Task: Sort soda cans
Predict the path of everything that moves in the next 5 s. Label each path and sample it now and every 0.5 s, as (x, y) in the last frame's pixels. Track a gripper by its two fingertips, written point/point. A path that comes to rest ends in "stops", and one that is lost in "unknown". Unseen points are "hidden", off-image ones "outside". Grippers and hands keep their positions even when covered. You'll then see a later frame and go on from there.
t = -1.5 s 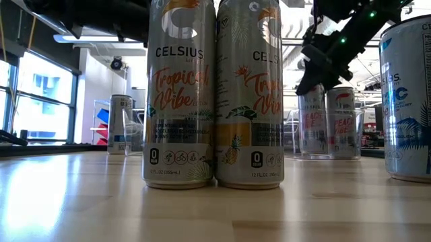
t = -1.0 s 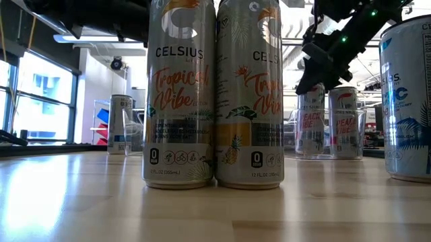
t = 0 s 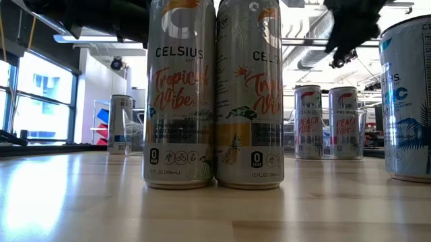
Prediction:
Celsius Peach Vibe can: (308, 122) (303, 122) (297, 122) (289, 123) (282, 123) stops
Celsius Peach Vibe can: (343, 122) (338, 123) (332, 123) (324, 123) (318, 123) stops
clear plastic bin: (323, 134) (317, 134) (312, 134) (305, 134) (299, 134) stops
robot's left gripper: (205, 52)/(212, 30) (205, 51)/(212, 28) (205, 51)/(212, 28) (205, 51)/(212, 28) (205, 51)/(212, 28) (204, 44)/(209, 18) (204, 44)/(208, 18) (203, 48)/(208, 25) stops
robot's right gripper: (328, 54)/(336, 59) (376, 103)/(383, 101) (360, 121)/(366, 120) (342, 119)/(348, 119) (333, 82)/(339, 82) outside outside outside outside stops

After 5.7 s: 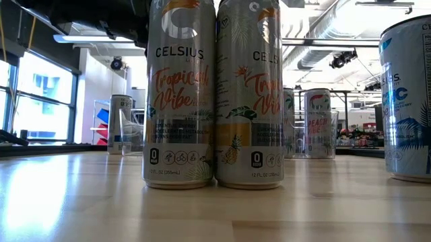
Celsius Peach Vibe can: hidden hidden hidden hidden hidden hidden hidden (295, 73) (307, 109) (312, 123) (312, 124)
robot's right gripper: outside outside outside outside outside outside outside/(281, 1) (294, 65)/(307, 66) (303, 98)/(315, 98) (306, 104)/(319, 104) (306, 98)/(320, 98)

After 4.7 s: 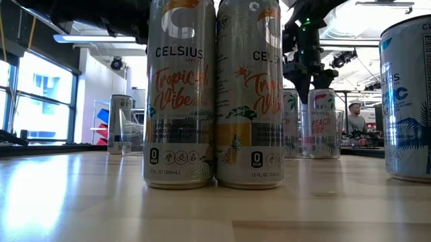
robot's left gripper: (203, 47)/(209, 22) (203, 48)/(208, 24) (201, 52)/(207, 28) (211, 13)/outside outside (227, 10)/outside (226, 18)/(225, 2) (151, 58)/(144, 51) (158, 65)/(143, 42) (173, 42)/(151, 18) (176, 75)/(153, 57)
robot's right gripper: (305, 104)/(320, 104) (305, 80)/(317, 79) outside/(323, 10) outside/(282, 8) outside outside/(248, 3) outside/(237, 15) outside/(253, 12) outside/(257, 14) outside/(256, 1) outside

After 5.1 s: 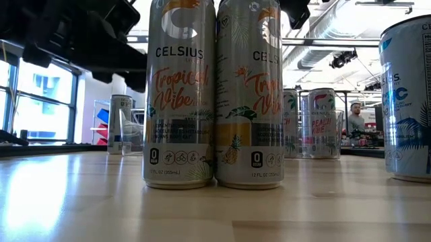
Celsius Peach Vibe can: hidden hidden hidden hidden hidden (284, 81) (284, 92) (284, 110) (283, 117) stops
robot's left gripper: (177, 81)/(154, 64) (198, 77)/(179, 56) (211, 73)/(194, 52) (203, 67)/(194, 51) (211, 25)/(211, 9) (276, 52)/(281, 40) (288, 83)/(295, 72) (286, 91)/(295, 79) (287, 79)/(294, 65) (264, 46)/(272, 34) (239, 54)/(245, 42)
robot's right gripper: outside outside/(256, 7) outside/(256, 9) outside/(257, 5) outside outside/(312, 21) (313, 46)/(315, 60) (309, 49)/(311, 63) (301, 53)/(307, 63) (278, 58)/(280, 66) (268, 79)/(270, 87)

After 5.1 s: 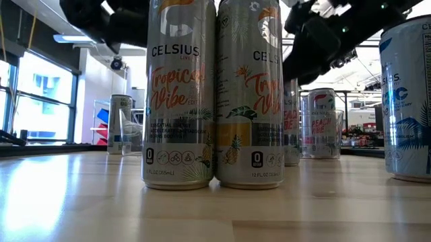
Celsius Peach Vibe can: (281, 117) (273, 86) hidden hidden hidden hidden hidden hidden hidden hidden hidden
robot's left gripper: (236, 57)/(242, 44) (235, 61)/(240, 48) (234, 64)/(239, 51) (234, 64)/(239, 52) (233, 67)/(238, 55) (233, 67)/(238, 54) (233, 67)/(238, 53) (233, 67)/(239, 53) (233, 67)/(239, 54) (244, 12)/outside (234, 46)/(218, 30)
robot's right gripper: (267, 86)/(269, 92) (260, 53)/(263, 62) (263, 29)/(271, 30) (266, 90)/(274, 92) (270, 101)/(279, 103) (268, 103)/(277, 106) (268, 98)/(279, 103) (284, 67)/(295, 75) (297, 26)/(292, 47) outside/(298, 5) outside/(296, 12)

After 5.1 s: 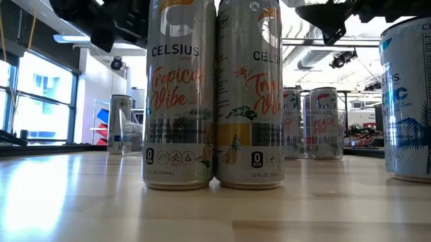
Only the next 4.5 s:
robot's left gripper: (235, 47)/(219, 31) (235, 55)/(221, 35) (235, 59)/(224, 39) (238, 66)/(228, 48) (241, 69)/(233, 52) (236, 75)/(234, 60) (186, 35)/(191, 24) (175, 39)/(181, 32) (175, 43)/(182, 38) (175, 43)/(183, 38)
robot's right gripper: outside/(295, 11) outside/(294, 9) outside/(291, 18) (282, 31)/(268, 52) (259, 57)/(248, 72) (239, 68)/(236, 77) outside/(231, 5) (228, 67)/(235, 71) (231, 95)/(238, 95) (235, 100)/(241, 101)

